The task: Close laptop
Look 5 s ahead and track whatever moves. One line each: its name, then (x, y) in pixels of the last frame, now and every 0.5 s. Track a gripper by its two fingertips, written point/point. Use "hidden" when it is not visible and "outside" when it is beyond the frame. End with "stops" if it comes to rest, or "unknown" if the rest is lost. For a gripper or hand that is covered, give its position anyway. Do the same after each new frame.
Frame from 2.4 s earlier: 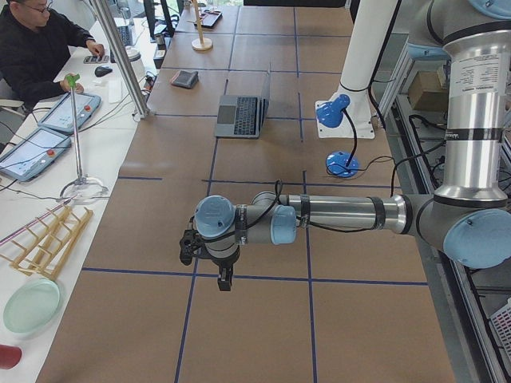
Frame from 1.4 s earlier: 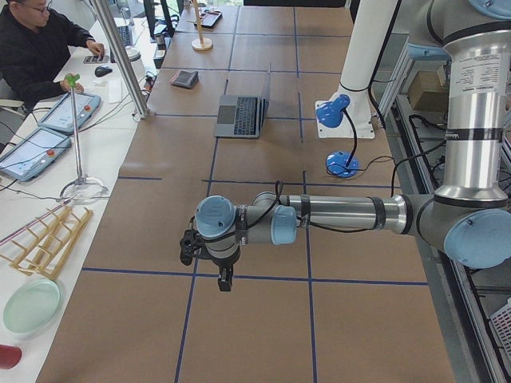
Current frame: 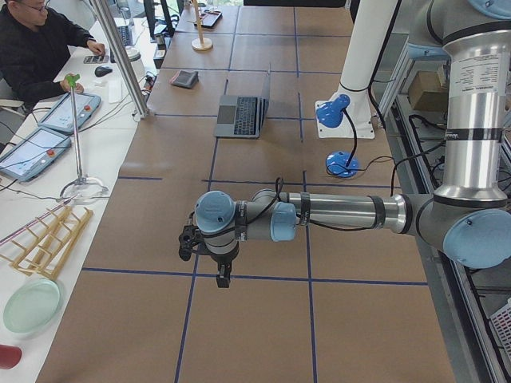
left gripper: (223, 287)/(224, 285) (218, 272)/(219, 269) (225, 211)/(226, 209) (237, 150)/(237, 149) (262, 117)/(262, 115) (284, 89)/(284, 87) (293, 89)/(293, 87) (287, 97)/(287, 95) (277, 99)/(277, 98) (265, 101)/(265, 99) (250, 102)/(250, 100)
right gripper: outside outside outside outside outside (272, 40)/(272, 38) (285, 53)/(285, 52) (287, 66)/(287, 65) (278, 70)/(278, 69) (267, 72)/(267, 71) (254, 73)/(254, 71)

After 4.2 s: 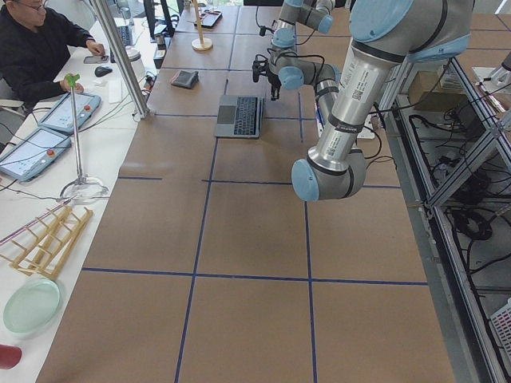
left gripper: (274, 101)/(274, 99) (259, 101)/(259, 100) (243, 102)/(243, 100) (233, 105)/(233, 104) (228, 111)/(228, 110) (223, 118)/(223, 116) (220, 123)/(220, 122) (220, 129)/(220, 127) (217, 128)/(217, 126) (213, 138)/(213, 136) (207, 178)/(207, 176)
right gripper: (275, 72)/(275, 70) (262, 72)/(262, 71) (249, 73)/(249, 71) (240, 75)/(240, 73) (234, 78)/(234, 77) (229, 82)/(229, 80) (224, 82)/(224, 80) (222, 78)/(222, 76) (220, 70)/(220, 68) (223, 53)/(223, 51) (237, 22)/(237, 20)

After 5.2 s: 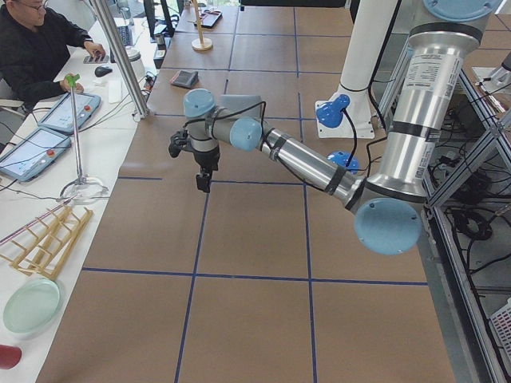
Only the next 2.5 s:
left gripper: (204, 192)/(205, 190) (214, 240)/(215, 238) (223, 286)/(224, 284) (229, 296)/(229, 294) stops

